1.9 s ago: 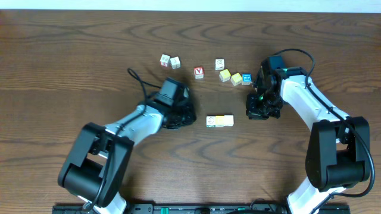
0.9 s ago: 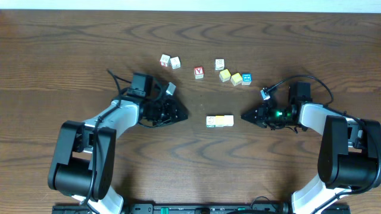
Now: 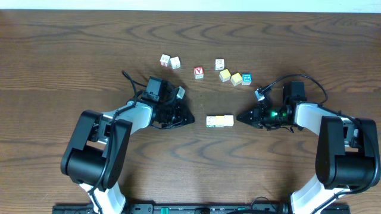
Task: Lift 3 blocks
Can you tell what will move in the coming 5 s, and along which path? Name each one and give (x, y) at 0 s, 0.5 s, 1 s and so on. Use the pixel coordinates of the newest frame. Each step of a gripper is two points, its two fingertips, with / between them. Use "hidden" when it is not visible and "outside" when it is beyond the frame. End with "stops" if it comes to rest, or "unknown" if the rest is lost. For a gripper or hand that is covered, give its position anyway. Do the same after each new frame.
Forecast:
robot's left gripper: (194, 120)/(194, 120) (198, 118)/(198, 118) (204, 122)/(205, 122) stops

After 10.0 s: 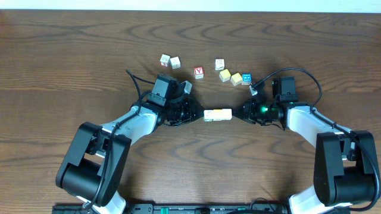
plain white block: (227, 114) (227, 114) (227, 114) (227, 114) (226, 109) (228, 109) (229, 110) (229, 110) (229, 109) stops
robot's right gripper: (231, 112)/(231, 112) (231, 112)/(231, 112) (231, 112)/(231, 112) (231, 111)/(231, 111) (229, 107)/(229, 107) (231, 107)/(231, 107) (232, 108)/(232, 108) (232, 108)/(232, 108) (233, 106)/(233, 106) stops

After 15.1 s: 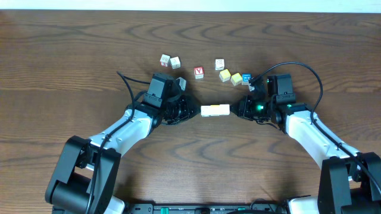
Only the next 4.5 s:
white block with green markings: (205, 111) (204, 111) (204, 111) (205, 111) (206, 113) (208, 117) (208, 119) stops
yellow-topped block: (215, 110) (213, 111) (214, 111) (214, 111) (216, 112) (217, 114) (217, 116) (216, 117) (217, 119) (217, 120)
plain white block: (225, 109) (223, 111) (223, 111) (224, 111) (225, 112) (226, 112) (225, 113) (225, 114) (226, 116) (227, 119)
robot's left gripper: (200, 110)/(201, 110) (198, 110)/(199, 110) (199, 110)/(200, 110) (199, 110)/(200, 110) (202, 113)/(203, 113) (203, 116)/(204, 115) (203, 120)/(204, 119) stops
robot's right gripper: (229, 108)/(229, 108) (227, 110)/(227, 110) (227, 110)/(227, 110) (227, 110)/(227, 110) (229, 110)/(229, 110) (230, 109)/(230, 109) (229, 109)/(229, 109) (230, 112)/(230, 112) (229, 114)/(229, 114) (231, 116)/(231, 116)

